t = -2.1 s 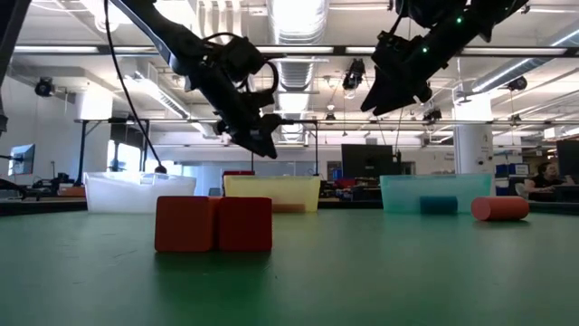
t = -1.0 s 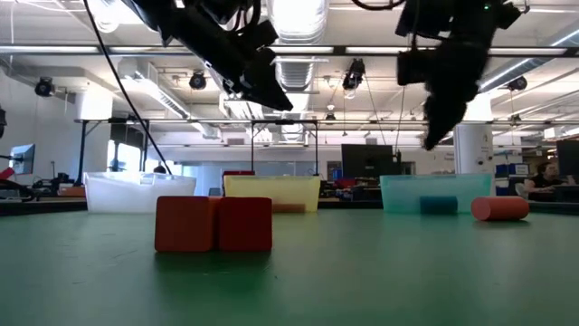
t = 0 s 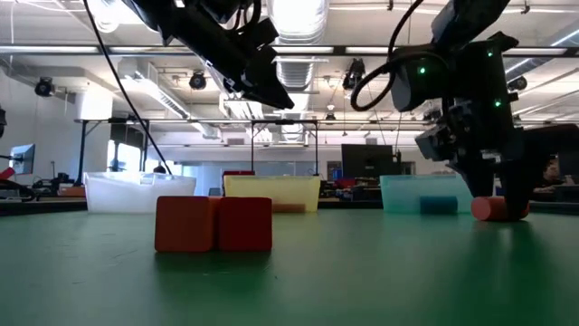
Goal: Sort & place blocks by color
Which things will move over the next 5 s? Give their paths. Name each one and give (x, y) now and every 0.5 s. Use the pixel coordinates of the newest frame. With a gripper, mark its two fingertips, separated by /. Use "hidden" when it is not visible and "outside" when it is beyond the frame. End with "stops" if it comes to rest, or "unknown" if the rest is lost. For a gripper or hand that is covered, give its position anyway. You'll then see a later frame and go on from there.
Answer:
orange cylinder: (499, 208) (477, 197) (342, 84) (343, 31) (341, 27) (340, 27) (258, 96) (177, 162) (135, 192) (112, 205) (112, 205)
robot's left gripper: (284, 106)/(290, 106) (284, 107)/(291, 107) (303, 85)/(309, 80) (319, 64)/(322, 53) (339, 43)/(342, 29) (340, 45)/(342, 36) (286, 117)/(292, 116) (147, 158)/(155, 163) (146, 156)/(161, 164) (189, 138)/(201, 145) (190, 128)/(202, 136)
robot's right gripper: (518, 215)/(489, 210) (480, 203)/(469, 202) (336, 82)/(334, 88) (335, 24)/(332, 34) (332, 20)/(330, 30) (332, 19)/(330, 29) (334, 28)/(335, 48) (338, 48)/(342, 64) (338, 52)/(343, 70) (384, 117)/(397, 137) (557, 158)/outside

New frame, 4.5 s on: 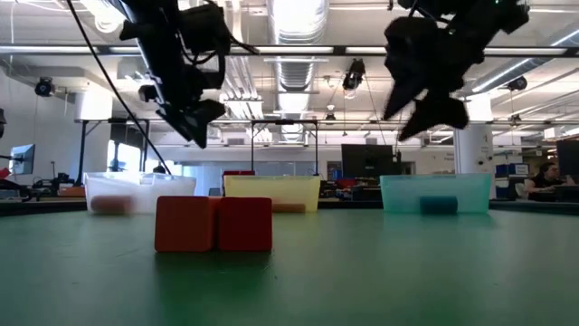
blue block: hidden hidden hidden hidden (555, 188) (386, 112) (404, 138) (408, 172) (395, 205) stops
robot's left gripper: (189, 138)/(201, 145) (190, 128)/(202, 136) (188, 127)/(200, 136) (188, 127)/(200, 136) (188, 127)/(200, 136) (188, 127)/(200, 136) (188, 127)/(200, 136) (188, 127)/(200, 136) (188, 127)/(200, 136) (205, 119)/(216, 125) (235, 104)/(239, 93)
robot's right gripper: (384, 117)/(397, 137) (557, 158)/outside outside outside (558, 181)/(562, 185) (384, 109)/(390, 115) (399, 137)/(408, 137) (404, 167)/(413, 169) (401, 166)/(414, 169) (386, 131)/(395, 136) (366, 88)/(371, 95)

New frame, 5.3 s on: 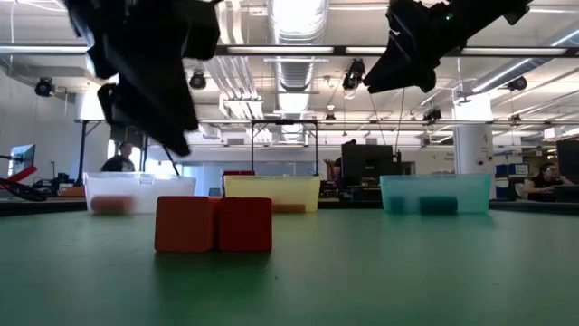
flat orange block: hidden hidden hidden (170, 221) (173, 208) (177, 195) (172, 183) (154, 176) (144, 171) hidden hidden
robot's left gripper: (189, 151)/(197, 129) (217, 210)/(230, 206) (189, 208)/(199, 211) (173, 199)/(186, 195) (164, 219)/(183, 221) (167, 230)/(176, 233) (182, 152)/(188, 152) (152, 145)/(159, 148) (132, 171)/(144, 176) (148, 169)/(163, 171) (179, 136)/(190, 137)
robot's right gripper: (365, 84)/(369, 91) (362, 85)/(366, 91) (361, 91)/(365, 96) (358, 113)/(361, 117) (356, 112)/(360, 116) (356, 112)/(359, 115) (353, 109)/(356, 111) (351, 111)/(354, 112) (350, 109)/(352, 110) (337, 86)/(339, 88) (352, 68)/(353, 73)

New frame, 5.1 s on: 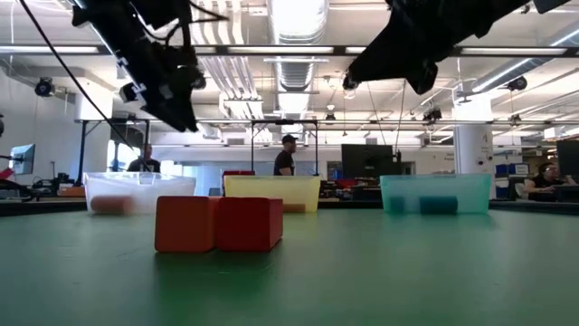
red rectangular block: (249, 224) (249, 224) (249, 224) (249, 224) (249, 224) (247, 223) (258, 178) (276, 126) (279, 157) (282, 185) (279, 202)
robot's left gripper: (183, 129)/(194, 129) (200, 108)/(208, 105) (202, 108)/(210, 105) (201, 107)/(209, 105) (201, 107)/(209, 105) (201, 107)/(209, 105) (201, 107)/(209, 105) (200, 106)/(209, 105) (200, 106)/(209, 104) (200, 106)/(209, 105) (211, 101)/(217, 96)
robot's right gripper: (352, 72)/(353, 76) (331, 96)/(331, 101) (315, 145)/(308, 140) (294, 134)/(248, 114) (298, 198)/(247, 191) (290, 201)/(252, 198) (290, 185)/(269, 182) (295, 117)/(291, 116) (285, 159)/(287, 157) (286, 176)/(290, 174) (297, 135)/(301, 137)

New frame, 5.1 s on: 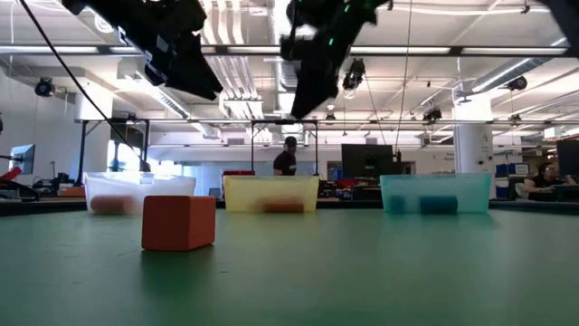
orange cube: (178, 223) (178, 223) (178, 223) (178, 223) (178, 223) (187, 222) (198, 212) (189, 180) (155, 168) (152, 204) (152, 204)
robot's left gripper: (214, 97)/(220, 91) (233, 52)/(234, 33) (205, 132)/(187, 119) (217, 180)/(187, 177) (209, 195)/(173, 189) (214, 211)/(183, 207) (208, 207)/(196, 205) (195, 153)/(197, 156) (151, 158)/(159, 161) (161, 152)/(170, 153) (167, 121)/(163, 118)
robot's right gripper: (298, 118)/(302, 121) (332, 36)/(331, 45) (361, 19)/(359, 26) (362, 25)/(360, 31) (363, 31)/(361, 36) (365, 38)/(363, 43) (365, 40)/(363, 44) (365, 40)/(363, 44) (365, 39)/(363, 44) (371, 60)/(369, 62) (403, 89)/(402, 90)

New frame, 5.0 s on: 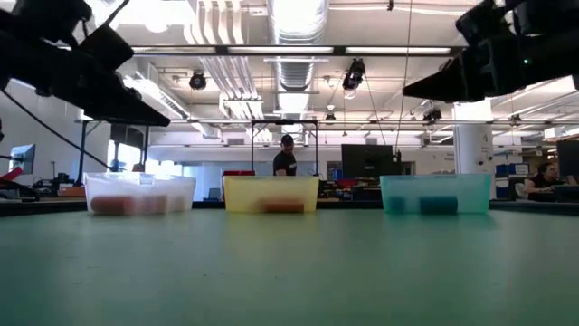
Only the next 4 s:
robot's left gripper: (167, 121)/(163, 118) (153, 126)/(153, 126) (153, 128)/(152, 128) (153, 133)/(152, 133) (153, 136)/(152, 136) (152, 143)/(151, 143) (150, 150)/(150, 150) (149, 156)/(149, 156) (147, 164)/(147, 164)
robot's right gripper: (403, 89)/(402, 90) (436, 78)/(435, 79) (452, 78)/(451, 78) (452, 83)/(451, 84) stops

